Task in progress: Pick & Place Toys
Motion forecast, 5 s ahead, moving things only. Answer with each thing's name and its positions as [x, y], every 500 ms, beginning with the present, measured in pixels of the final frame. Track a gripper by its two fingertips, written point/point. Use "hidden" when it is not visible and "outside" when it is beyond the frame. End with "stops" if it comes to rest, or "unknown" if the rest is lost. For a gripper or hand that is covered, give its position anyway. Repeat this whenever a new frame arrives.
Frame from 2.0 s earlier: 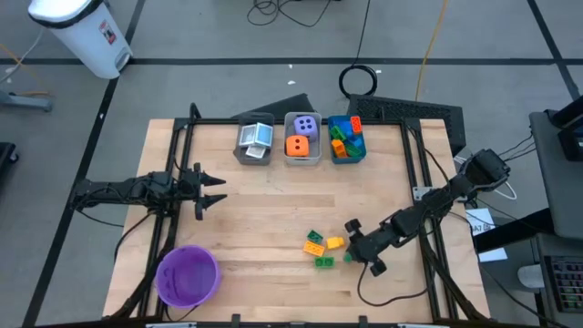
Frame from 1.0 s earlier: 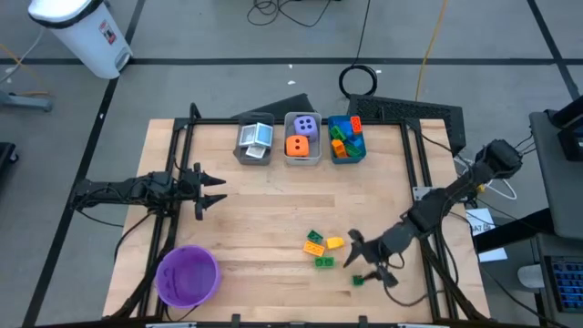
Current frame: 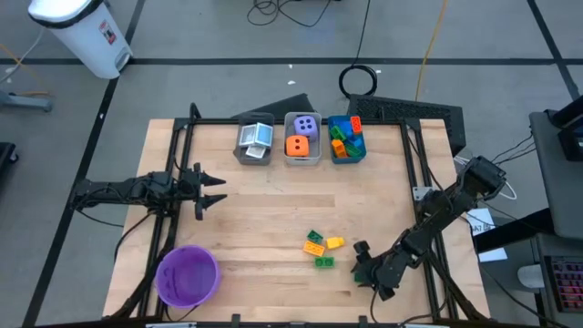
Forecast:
small dark green brick: [359, 278] [355, 271] [344, 234] [337, 163] [337, 130] [338, 128] [337, 126] stops
robot's right gripper: [358, 286]/[352, 273] [355, 279]/[350, 267] [344, 255]/[340, 242] [331, 160]/[334, 151] [332, 120]/[339, 115] [330, 121]/[337, 115] [331, 125]/[338, 119] [324, 132]/[331, 122] [325, 218]/[320, 202] [335, 249]/[331, 232] [335, 248]/[332, 232]

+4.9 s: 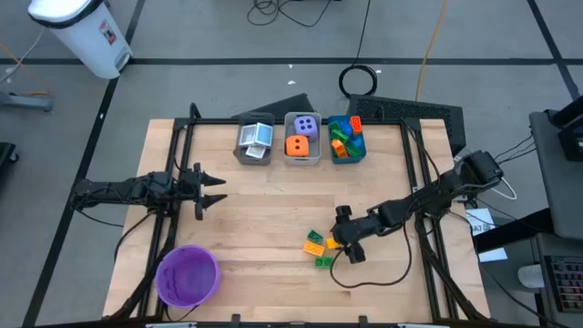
yellow brick: [335, 242] [335, 242] [334, 239] [332, 222] [338, 161] [345, 135] stops
robot's right gripper: [335, 248]/[331, 232] [337, 247]/[334, 233] [335, 246]/[332, 235] [330, 234]/[328, 225] [333, 165]/[338, 158] [345, 129]/[351, 125] [344, 138]/[350, 134] [342, 135]/[350, 129] [326, 154]/[333, 143] [319, 226]/[316, 209] [325, 268]/[319, 251]

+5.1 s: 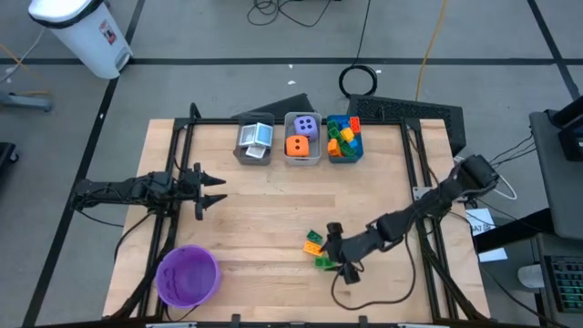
long green brick: [324, 261] [326, 271] [329, 274] [330, 267] [324, 240] [336, 176] [349, 116] [347, 111] [342, 119] stops
robot's right gripper: [325, 269]/[320, 252] [328, 275]/[324, 259] [333, 273]/[329, 261] [332, 266]/[331, 262] [326, 249]/[325, 244] [332, 166]/[334, 161] [350, 114]/[353, 111] [343, 111]/[346, 109] [340, 119]/[344, 116] [340, 122]/[345, 117] [327, 133]/[334, 126]

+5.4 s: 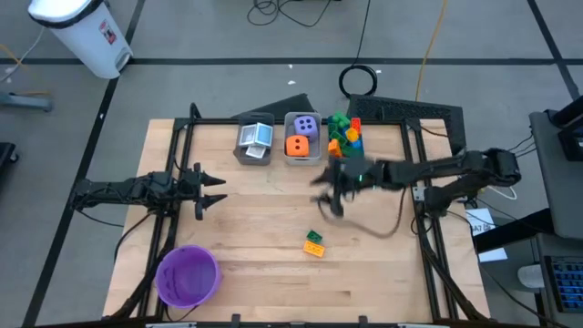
long orange brick: [313, 249] [313, 249] [321, 247] [329, 243] [329, 243] [329, 243] [331, 238] [333, 222] [340, 167] [350, 137] [347, 141]
robot's right gripper: [310, 197]/[311, 183] [309, 251]/[307, 236] [319, 247]/[318, 231] [333, 236]/[336, 221] [330, 248]/[330, 233] [331, 251]/[330, 236] [331, 241]/[331, 233] [335, 232]/[335, 224] [339, 167]/[344, 160] [345, 141]/[351, 136] [343, 145]/[349, 141]

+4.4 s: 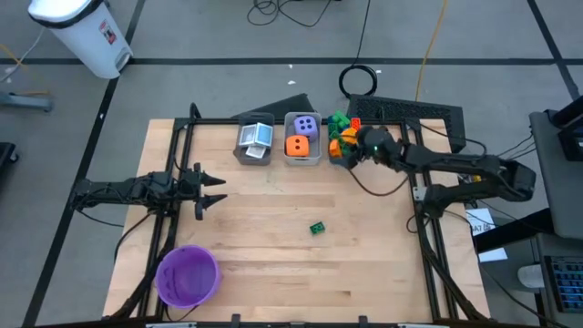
dark green brick: [317, 228] [317, 228] [317, 228] [317, 228] [317, 228] [317, 228] [317, 228] [315, 219] [329, 163] [341, 129] [343, 126]
robot's right gripper: [347, 142]/[353, 137] [343, 145]/[349, 141] [339, 144]/[347, 138] [326, 165]/[332, 153] [313, 216]/[313, 199] [317, 236]/[315, 221] [318, 234]/[316, 221] [315, 227]/[314, 219] [323, 168]/[326, 160] [348, 124]/[355, 119] [341, 123]/[348, 119]

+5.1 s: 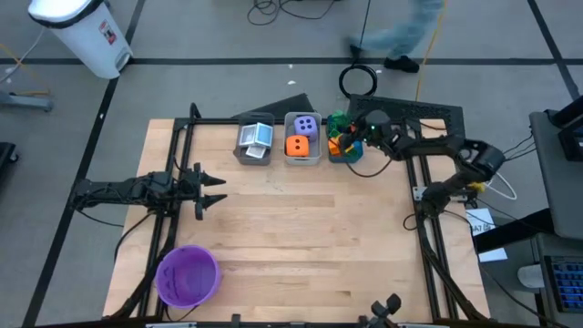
robot's right gripper: [340, 124]/[346, 120] [339, 126]/[347, 121] [340, 122]/[351, 113] [366, 138]/[375, 126] [368, 157]/[376, 147] [368, 156]/[377, 146] [363, 173]/[368, 160] [363, 182]/[368, 167] [361, 196]/[362, 180] stops

